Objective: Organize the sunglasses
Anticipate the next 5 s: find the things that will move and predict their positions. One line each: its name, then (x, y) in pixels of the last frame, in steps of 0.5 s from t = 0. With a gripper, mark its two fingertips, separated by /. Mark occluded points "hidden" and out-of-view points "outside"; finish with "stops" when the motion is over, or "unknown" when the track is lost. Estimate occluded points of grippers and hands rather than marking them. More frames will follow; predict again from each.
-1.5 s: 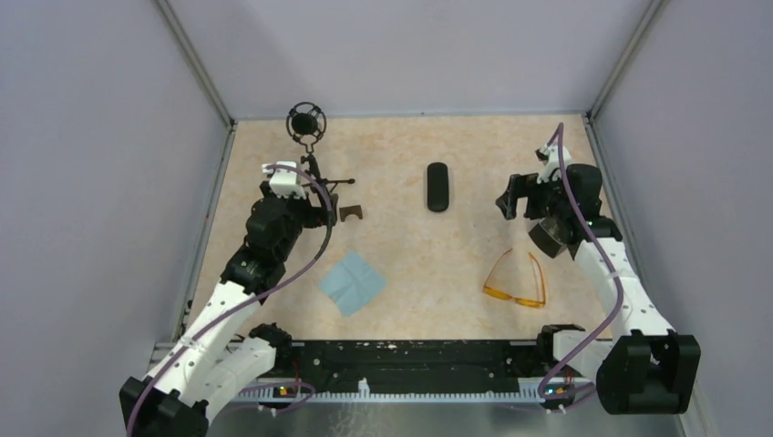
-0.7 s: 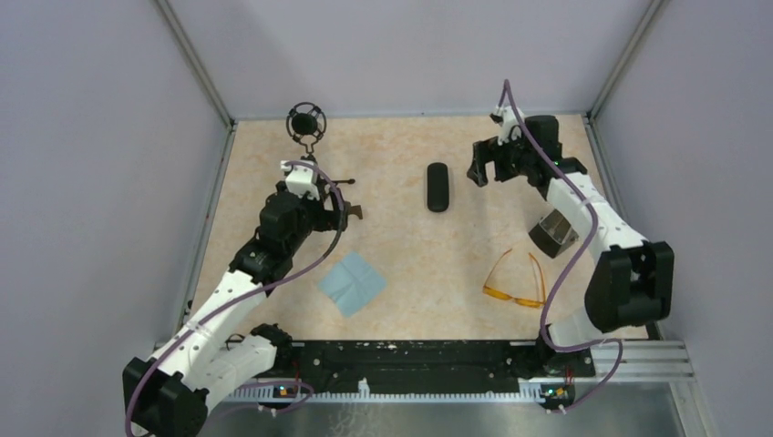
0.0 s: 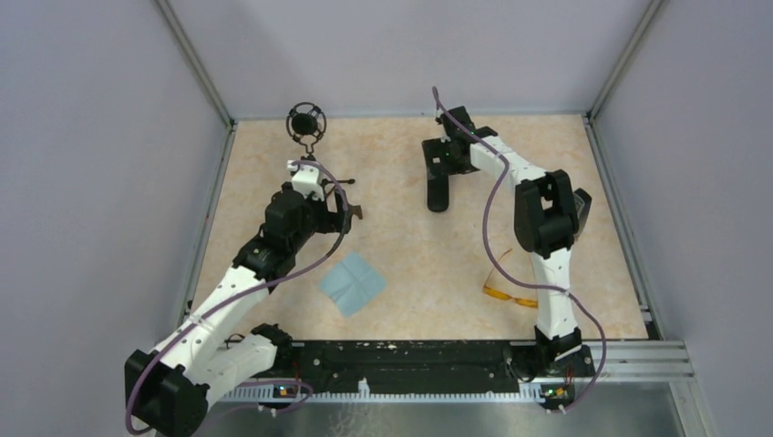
black glasses case: (437, 187) (437, 187) (437, 187) (437, 196) (436, 212) (441, 228) (442, 235) stops
robot's left gripper: (320, 203)/(352, 208) (322, 203)/(354, 208) (322, 203)/(355, 209) (322, 202)/(355, 208) (332, 203)/(363, 211) (383, 204)/(399, 224) (425, 230)/(433, 259) (429, 217)/(439, 241) (434, 225)/(440, 242) (429, 223)/(438, 242) (418, 217)/(430, 230)
robot's right gripper: (431, 179)/(461, 173) (423, 187)/(452, 180) (424, 190)/(451, 183) (429, 194)/(448, 189) (429, 213)/(444, 205) (439, 243)/(441, 229) (442, 250)/(439, 234) (444, 254)/(439, 238) (444, 254)/(439, 239) (444, 253)/(439, 237) (445, 237)/(445, 224)

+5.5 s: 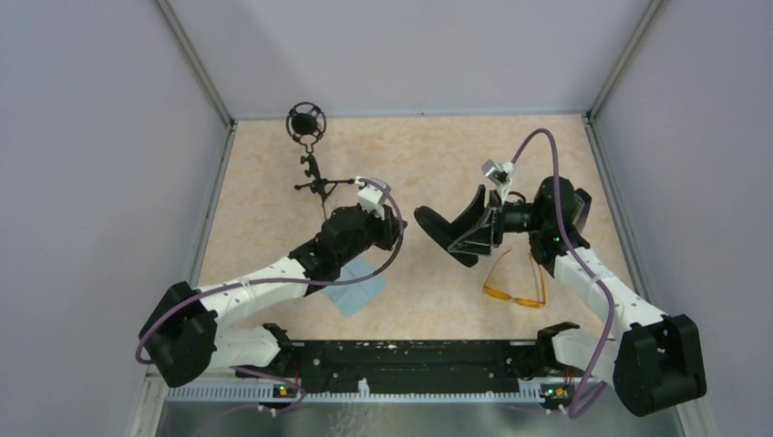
black glasses case: (446, 235) (448, 235) (448, 233) (448, 233) (448, 234) (449, 230) (453, 220) (461, 207) (463, 205) (461, 215) (459, 221)
robot's left gripper: (403, 221)/(407, 223) (399, 215)/(420, 236) (424, 219)/(437, 240) (435, 221)/(443, 242) (441, 219)/(447, 237) (441, 221)/(446, 238) (430, 215)/(439, 225) (437, 202)/(447, 209) (433, 190)/(445, 189) (382, 231)/(404, 228) (400, 211)/(419, 228)
robot's right gripper: (447, 243)/(445, 230) (448, 243)/(447, 230) (447, 239)/(447, 226) (447, 240)/(447, 227) (448, 241)/(446, 229) (451, 240)/(448, 228) (453, 228)/(452, 218) (456, 215)/(457, 207) (462, 206)/(464, 205) (463, 239)/(459, 224) (458, 234)/(459, 222)

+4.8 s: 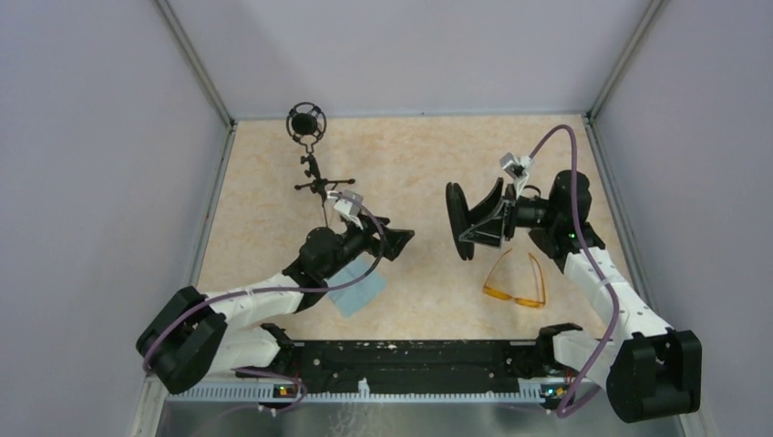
robot's left gripper: (389, 220)/(412, 230) (428, 208)/(442, 231) (445, 206)/(460, 223) (443, 205)/(458, 219) (438, 206)/(454, 220) (439, 212)/(453, 228) (447, 219)/(452, 230) (446, 222)/(450, 232) (445, 223)/(450, 234) (440, 221)/(445, 234) (437, 200)/(446, 207)
robot's right gripper: (458, 232)/(459, 219) (457, 234)/(459, 221) (456, 234)/(458, 221) (458, 231)/(459, 220) (463, 224)/(464, 214) (462, 229)/(463, 219) (456, 234)/(459, 223) (452, 240)/(455, 229) (449, 244)/(452, 234) (450, 244)/(449, 232) (459, 222)/(459, 213)

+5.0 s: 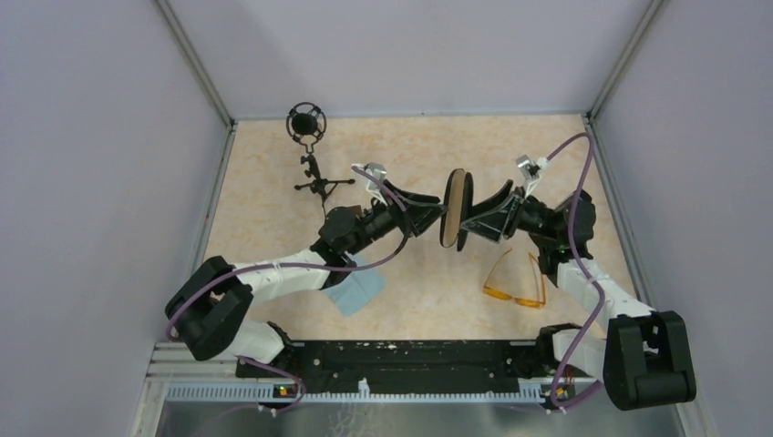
black glasses case: (457, 209) (455, 160) (468, 125) stops
robot's left gripper: (437, 199)/(445, 206) (407, 227)/(407, 227) (397, 222)/(415, 225) (425, 176)/(453, 180) (437, 152)/(459, 152) (437, 127)/(454, 124) (450, 133)/(465, 133) (459, 139)/(470, 139) (462, 140)/(462, 140) (461, 155)/(461, 155) (440, 209)/(461, 215)
robot's right gripper: (459, 221)/(460, 212) (459, 241)/(459, 241) (462, 195)/(465, 187) (474, 187)/(485, 181) (481, 200)/(496, 194) (479, 200)/(494, 196) (481, 199)/(495, 194) (482, 199)/(496, 195) (484, 199)/(497, 196) (485, 199)/(498, 196) (484, 178)/(504, 173)

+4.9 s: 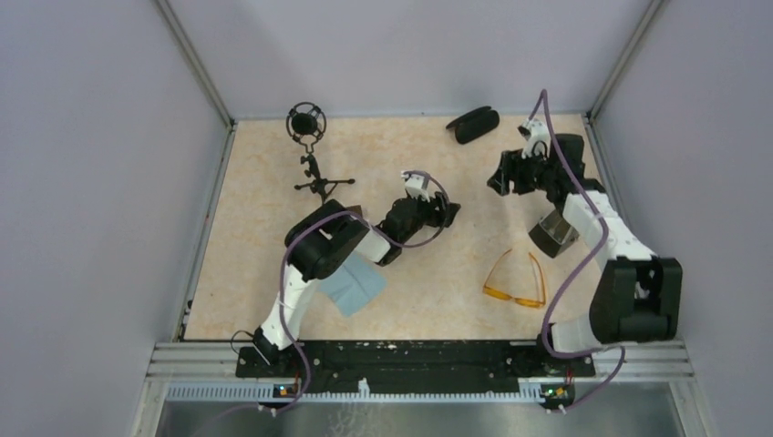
black glasses case: (473, 124) (473, 124) (473, 124) (477, 124) (477, 124) (476, 124) (464, 125) (429, 172) (419, 230) (421, 214) (419, 206)
robot's left gripper: (441, 201)/(459, 205) (427, 239)/(456, 249) (401, 253)/(430, 262) (405, 264)/(432, 274) (411, 269)/(438, 281) (409, 264)/(437, 275) (408, 264)/(436, 276) (385, 264)/(413, 276) (384, 264)/(410, 287) stops
robot's right gripper: (488, 182)/(507, 178) (443, 155)/(471, 144) (449, 143)/(476, 135) (472, 151)/(479, 149) (463, 150)/(485, 142) (467, 138)/(483, 133) (491, 135)/(491, 135) (454, 175)/(454, 175) (442, 230)/(443, 231) (444, 212)/(449, 214) (442, 206)/(451, 210)

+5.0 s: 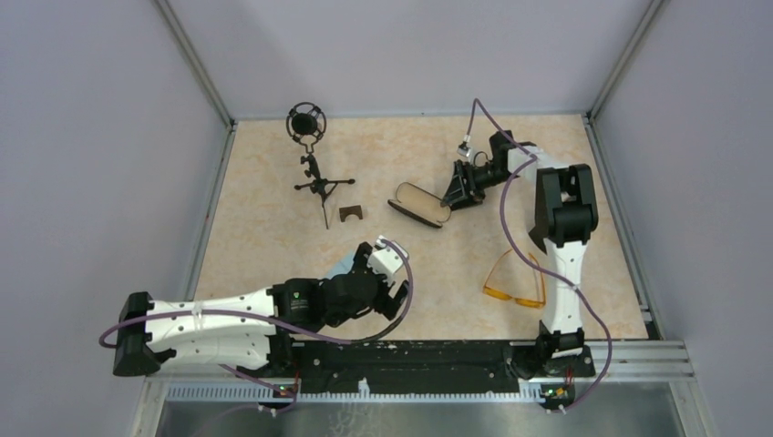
black glasses case: (419, 205) (419, 206) (419, 206) (418, 205) (426, 204) (435, 201) (436, 198) (435, 192) stops
robot's left gripper: (382, 267)/(408, 291) (373, 269)/(399, 292) (363, 269)/(389, 291) (362, 273)/(388, 295) (362, 274)/(388, 295) (361, 275)/(388, 296) (358, 275)/(385, 295) (359, 280)/(386, 299) (359, 282)/(385, 296) (359, 270)/(372, 273) (363, 261)/(377, 263)
robot's right gripper: (442, 206)/(451, 210) (455, 208)/(469, 207) (415, 204)/(423, 195) (411, 221)/(416, 216) (422, 222)/(422, 222) (441, 217)/(441, 216) (447, 213)/(447, 207) (444, 205)/(444, 197) (444, 197)/(449, 178) (477, 187)/(496, 175) (475, 208)/(493, 194)

